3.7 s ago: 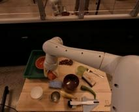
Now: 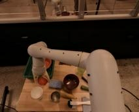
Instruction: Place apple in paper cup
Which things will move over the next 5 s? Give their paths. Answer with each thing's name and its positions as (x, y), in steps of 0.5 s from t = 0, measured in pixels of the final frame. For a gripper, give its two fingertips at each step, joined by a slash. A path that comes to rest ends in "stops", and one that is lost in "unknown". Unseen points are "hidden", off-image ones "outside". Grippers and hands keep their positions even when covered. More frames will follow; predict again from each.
red apple: (43, 81) (39, 83) (36, 86) (34, 87) (34, 88) (35, 90) (37, 92) stops
robot's right gripper: (40, 84)/(39, 84) (36, 87)/(35, 87) (34, 90)/(32, 90) (32, 92)/(30, 92) (38, 91)/(24, 95) (41, 89)/(21, 95) (41, 88)/(21, 94) stops

